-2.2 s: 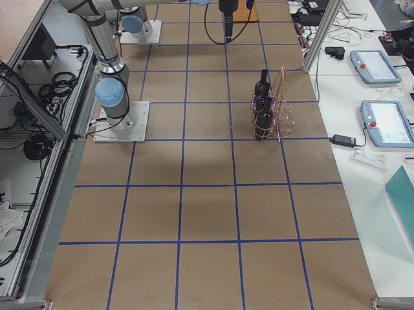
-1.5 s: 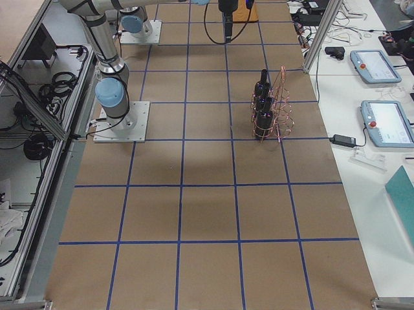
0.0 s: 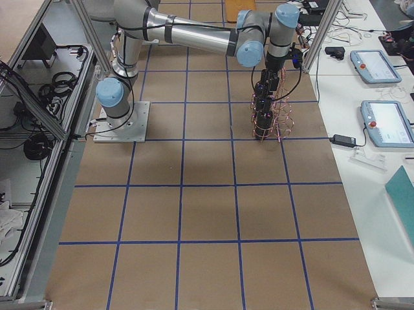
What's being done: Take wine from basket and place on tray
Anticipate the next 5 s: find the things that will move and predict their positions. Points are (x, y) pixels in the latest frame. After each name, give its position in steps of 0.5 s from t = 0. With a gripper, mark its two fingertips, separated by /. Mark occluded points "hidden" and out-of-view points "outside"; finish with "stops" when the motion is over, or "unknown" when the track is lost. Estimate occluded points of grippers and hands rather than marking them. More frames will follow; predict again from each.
dark wine bottle: (263, 107) (263, 107) (263, 107) (264, 98) (262, 86) (233, 71) (222, 64) (213, 57) (203, 49) stops
robot's right gripper: (268, 79)/(270, 93) (264, 86)/(266, 99) (263, 91)/(264, 98) (264, 86)/(265, 91) (261, 66)/(262, 71) (237, 53)/(237, 58) (214, 45)/(213, 49) (204, 35)/(202, 39) (201, 32)/(198, 35) stops

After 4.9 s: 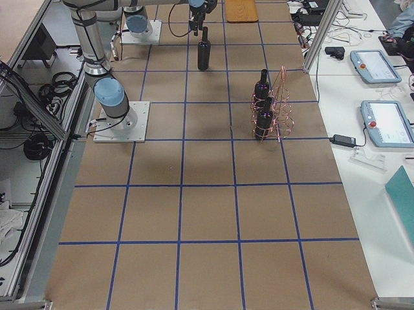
dark wine bottle: (204, 52) (203, 52) (202, 52) (202, 52) (202, 52) (202, 52) (202, 52) (202, 52) (207, 43) (213, 32) (221, 22)
robot's left gripper: outside outside outside outside (208, 1)/(206, 9) (204, 17)/(202, 25) (204, 28)/(202, 36) (204, 32)/(203, 38) (203, 33)/(202, 37) (207, 24)/(206, 27) outside
robot's right gripper: (201, 32)/(197, 36) (204, 27)/(196, 36) (214, 25)/(209, 35) (222, 30)/(219, 41) (222, 19)/(220, 32) (222, 18)/(224, 31) (224, 20)/(226, 32) (224, 22)/(226, 34) (224, 22)/(226, 34) (223, 23)/(224, 35) (221, 24)/(223, 36)

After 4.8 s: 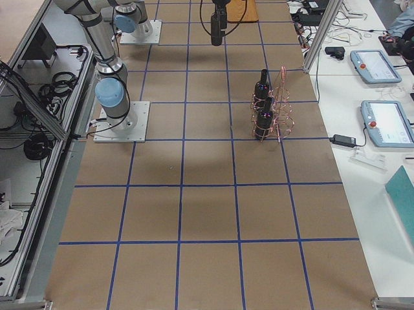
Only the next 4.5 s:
dark wine bottle: (217, 26) (227, 17) (237, 8) (245, 1) stops
robot's left gripper: (217, 9)/(216, 12) outside outside outside outside outside outside outside outside outside

